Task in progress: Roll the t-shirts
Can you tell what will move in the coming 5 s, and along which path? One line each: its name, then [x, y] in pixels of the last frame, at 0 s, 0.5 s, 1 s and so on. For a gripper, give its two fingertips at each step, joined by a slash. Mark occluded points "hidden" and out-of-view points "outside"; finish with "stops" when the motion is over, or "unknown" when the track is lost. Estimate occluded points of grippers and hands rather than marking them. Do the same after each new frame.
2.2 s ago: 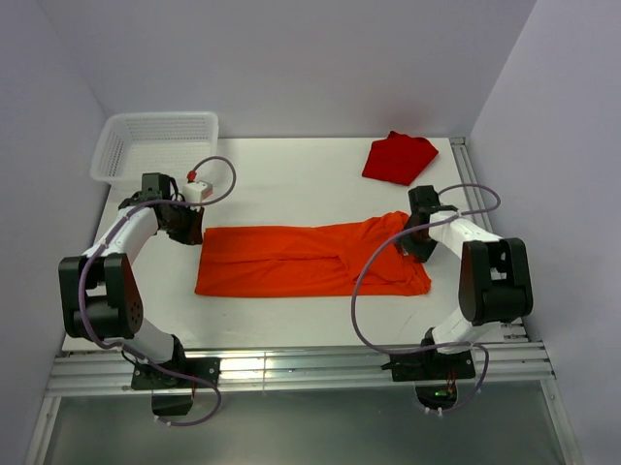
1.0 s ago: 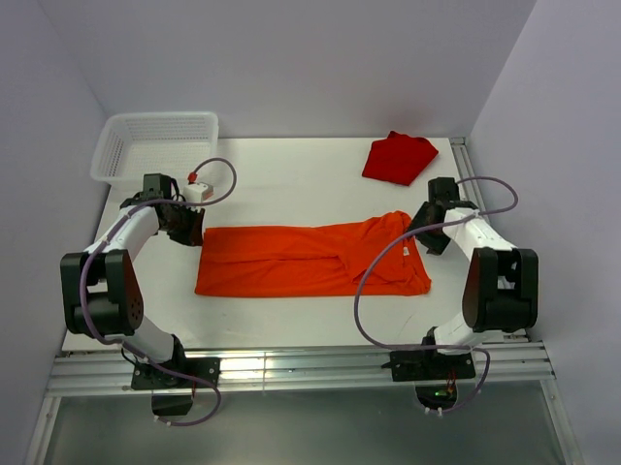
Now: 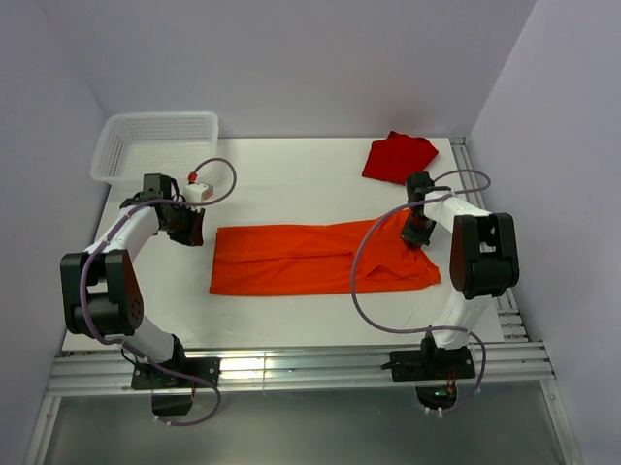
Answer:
orange t-shirt: [327, 257] [345, 252] [345, 252] [345, 252] [345, 252] [345, 252] [345, 252] [345, 252] [345, 252] [341, 251] [336, 251]
robot's left gripper: [201, 242]/[202, 243] [203, 245]/[204, 246] [205, 239]/[207, 239] [207, 238]/[209, 239] [209, 239]/[215, 242] [230, 232]/[240, 234] [236, 235]/[243, 235] [238, 235]/[241, 235] [239, 235]/[239, 235] [238, 235]/[238, 235] [225, 233]/[225, 233]
robot's right gripper: [412, 249]/[412, 249] [427, 240]/[440, 246] [404, 236]/[414, 240] [389, 263]/[397, 266] [381, 266]/[389, 269] [323, 253]/[333, 257] [245, 265]/[256, 266] [229, 278]/[240, 279] [226, 287]/[237, 287] [236, 289]/[236, 289] [224, 286]/[224, 286]

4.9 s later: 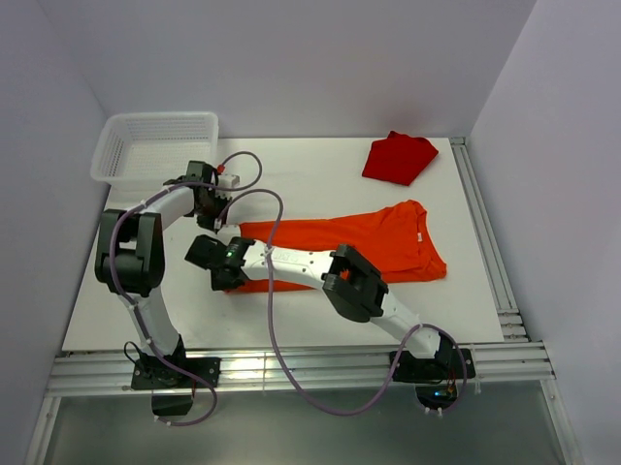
robot's left gripper: [225, 233]/[225, 233] [229, 231]/[229, 231] [234, 228]/[234, 228] [245, 230]/[245, 230] [249, 229]/[253, 231] [252, 221]/[260, 226] [249, 214]/[259, 219] [233, 214]/[235, 215] [241, 229]/[242, 230] [256, 234]/[258, 234] [257, 235]/[258, 236]
robot's right gripper: [225, 287]/[225, 287] [222, 279]/[222, 279] [236, 279]/[236, 279] [246, 282]/[246, 282] [254, 283]/[254, 283] [258, 283]/[259, 283] [261, 281]/[264, 282] [265, 276]/[271, 277] [256, 263]/[262, 265] [256, 266]/[262, 268] [262, 279]/[262, 279]

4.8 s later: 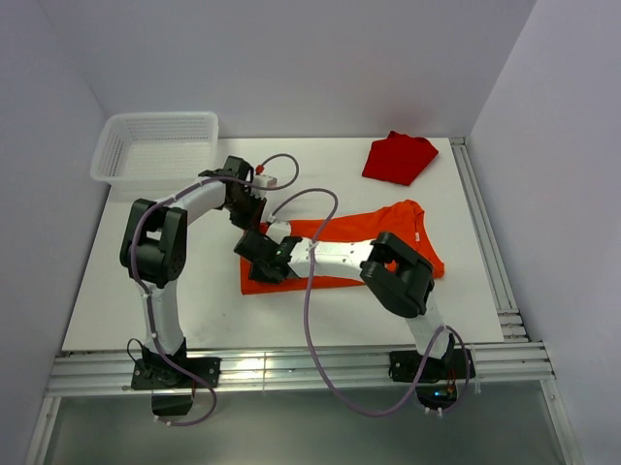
orange t-shirt: [343, 250] [343, 250] [343, 250] [343, 250] [343, 250] [342, 252] [337, 254] [328, 255] stops
robot's left gripper: [257, 234]/[259, 235] [256, 235]/[258, 235] [250, 223]/[259, 226] [231, 217]/[244, 220] [242, 234]/[253, 235] [250, 236]/[250, 236] [242, 235]/[242, 235] [230, 234]/[230, 234] [238, 230]/[238, 230] [242, 233]/[242, 233] [244, 233]/[244, 233]
robot's right gripper: [256, 275]/[265, 277] [261, 282]/[261, 282] [262, 283]/[271, 285] [245, 269]/[256, 271] [244, 278]/[258, 279] [246, 284]/[258, 284] [242, 287]/[243, 287] [234, 290]/[234, 290] [235, 285]/[235, 285] [241, 287]/[241, 287] [245, 287]/[245, 287]

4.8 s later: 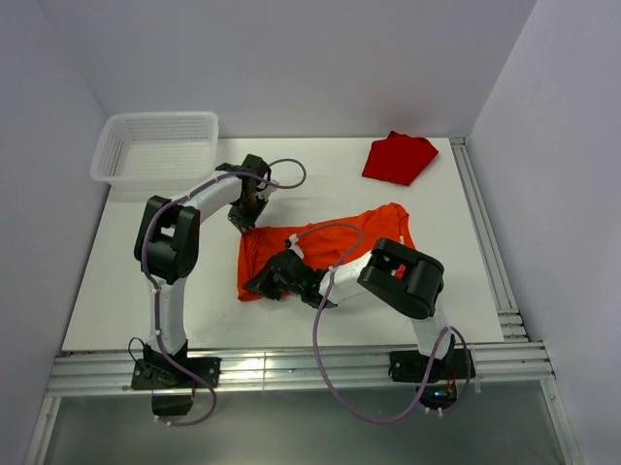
robot's left gripper: [245, 233]/[245, 233] [241, 231]/[241, 231] [233, 229]/[233, 229] [236, 228]/[236, 228] [238, 229]/[238, 229] stops
robot's right gripper: [245, 287]/[245, 287] [241, 284]/[241, 284] [236, 280]/[236, 280] [237, 281]/[237, 281] [242, 285]/[246, 288] [247, 283]/[255, 287] [235, 260]/[244, 263] [239, 257]/[249, 259] [228, 277]/[238, 276] [221, 266]/[233, 265] [224, 266]/[236, 265]

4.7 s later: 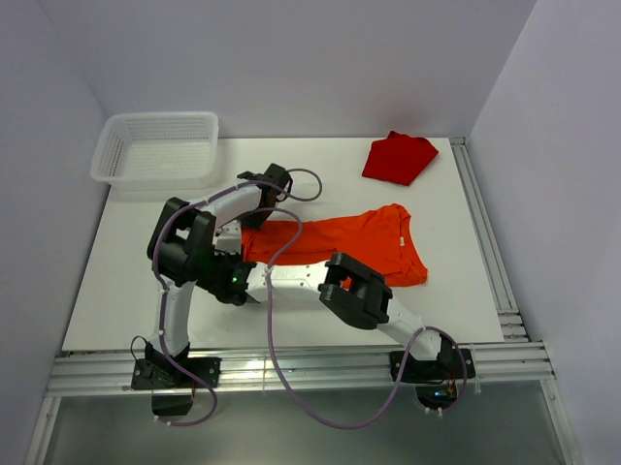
robot's left gripper: [243, 228]/[243, 228] [242, 228]/[242, 228] [242, 219]/[247, 222] [234, 204]/[245, 211] [222, 223]/[230, 225] [228, 242]/[237, 242] [239, 242]/[241, 242] [236, 236]/[236, 236] stops
robot's right gripper: [219, 263]/[232, 263] [229, 269]/[241, 269] [234, 271]/[234, 271] [237, 271]/[237, 271] [245, 271]/[245, 271] [245, 271]/[245, 271] [245, 271]/[245, 271] [240, 268]/[240, 268] [232, 268]/[232, 268] [232, 270]/[237, 273] [234, 265]/[241, 268]

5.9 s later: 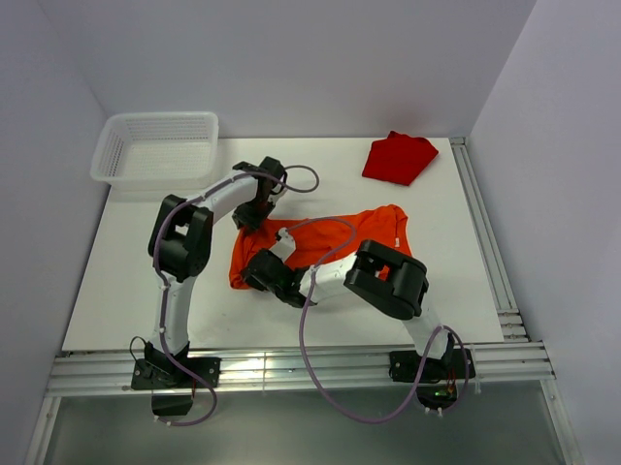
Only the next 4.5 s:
robot's left gripper: [241, 230]/[247, 234] [234, 212]/[244, 216] [215, 235]/[224, 235] [229, 246]/[238, 244] [235, 247]/[243, 245] [244, 248]/[248, 247] [244, 250]/[244, 250] [237, 246]/[237, 246] stops
robot's right gripper: [243, 273]/[243, 273] [243, 273]/[243, 273] [243, 273]/[243, 273] [243, 273]/[243, 273] [243, 274]/[243, 274] [244, 274]/[244, 274] [250, 278]/[251, 279] [247, 277]/[253, 278] [222, 257]/[230, 258] [222, 266]/[232, 266]

